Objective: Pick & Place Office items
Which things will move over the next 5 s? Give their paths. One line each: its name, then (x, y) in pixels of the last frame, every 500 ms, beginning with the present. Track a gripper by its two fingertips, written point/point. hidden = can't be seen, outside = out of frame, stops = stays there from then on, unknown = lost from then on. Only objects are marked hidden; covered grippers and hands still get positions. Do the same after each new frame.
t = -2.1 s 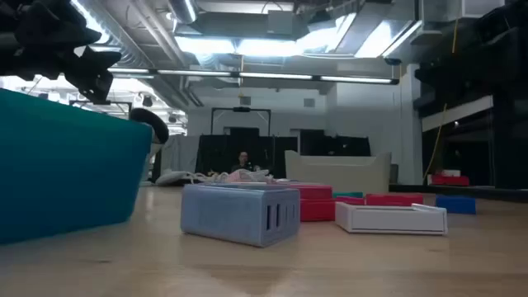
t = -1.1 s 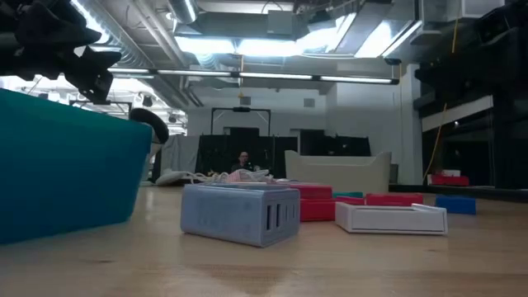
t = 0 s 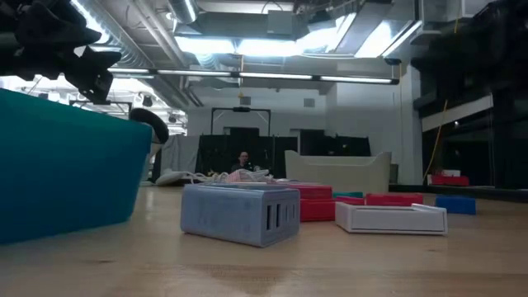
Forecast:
robot's left gripper: (118, 57)/(100, 38) (118, 57)/(100, 39) (137, 35)/(127, 15) (140, 50)/(139, 31) outside (187, 27)/(194, 25) (172, 114)/(162, 113) (143, 146)/(118, 142) (136, 166)/(98, 166) (132, 204)/(97, 205) (130, 194)/(114, 194)
robot's right gripper: (430, 38)/(411, 58) (421, 13)/(411, 42) (416, 39)/(414, 67) (418, 47)/(417, 75) (427, 13)/(421, 42) outside/(406, 9) outside/(401, 10) outside/(400, 13) outside/(399, 14) (386, 0)/(400, 14) outside/(398, 7)

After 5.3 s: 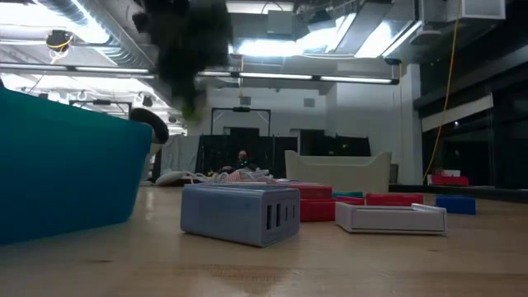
green circuit board: (192, 108) (200, 2) (238, 56) (183, 54) (79, 35) hidden hidden hidden hidden hidden hidden
robot's left gripper: (202, 119)/(198, 107) (215, 11)/outside (259, 65)/(264, 53) (246, 73)/(247, 57) (85, 55)/(78, 33) outside outside outside/(22, 95) (19, 141)/(69, 142) (76, 176)/(119, 179) (70, 192)/(111, 199)

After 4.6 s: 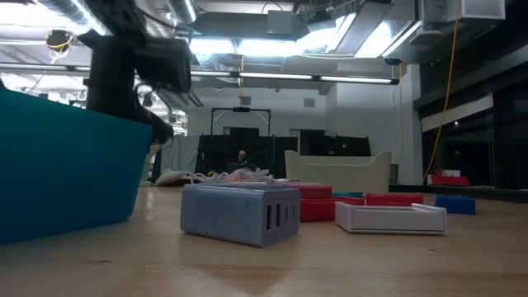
green circuit board: hidden hidden hidden (159, 73) (36, 40) hidden hidden hidden hidden hidden hidden
robot's left gripper: (78, 185)/(120, 189) (71, 193)/(108, 199) (88, 194)/(105, 196) (172, 70)/(179, 52) outside outside (58, 102)/(67, 40) (180, 128)/(199, 104) (243, 164)/(259, 151) (231, 174)/(252, 164) (229, 188)/(249, 182)

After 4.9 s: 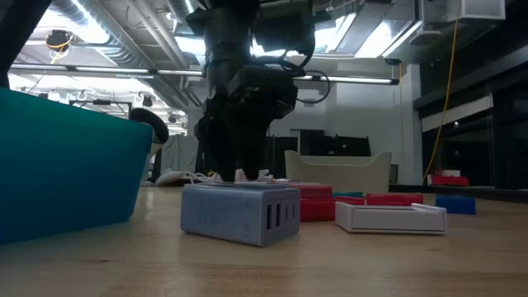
robot's left gripper: (229, 187)/(250, 182) (225, 204)/(241, 202) (227, 213)/(235, 213) (270, 159)/(284, 148) (199, 88)/(202, 69) (43, 47)/outside outside outside (178, 88)/(202, 46) (231, 150)/(257, 131) (270, 180)/(290, 162)

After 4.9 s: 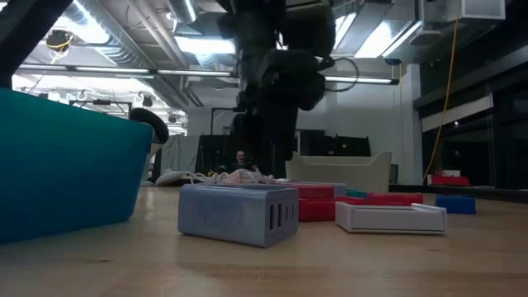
red box: (302, 195) (302, 195) (297, 195) (318, 161) (249, 68) (133, 49) hidden hidden hidden hidden hidden
robot's left gripper: (267, 176)/(286, 161) (275, 192)/(302, 176) (279, 210)/(299, 201) (307, 175)/(322, 154) (261, 66)/(270, 43) (132, 50)/(140, 29) outside outside (48, 92)/(96, 43) (225, 87)/(247, 47) (254, 114)/(241, 90)

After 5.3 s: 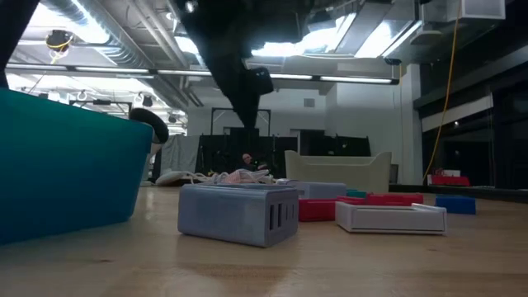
gray multiport USB charger: (238, 215) (237, 217) (235, 218) (250, 215) (292, 206) (261, 94) (125, 58) hidden hidden hidden hidden
teal plastic bin: (66, 165) (66, 165) (66, 165) (66, 165) (66, 165) (66, 165) (66, 165) (70, 166) (87, 167) stops
robot's left gripper: (248, 126)/(227, 94) (225, 102)/(196, 27) (252, 188)/(204, 166) (218, 251)/(157, 259) (270, 233)/(250, 224) (283, 84)/(272, 45) (126, 67)/(94, 31) (14, 158)/outside (94, 168)/(42, 153) (173, 103)/(142, 78) (283, 81)/(262, 66)

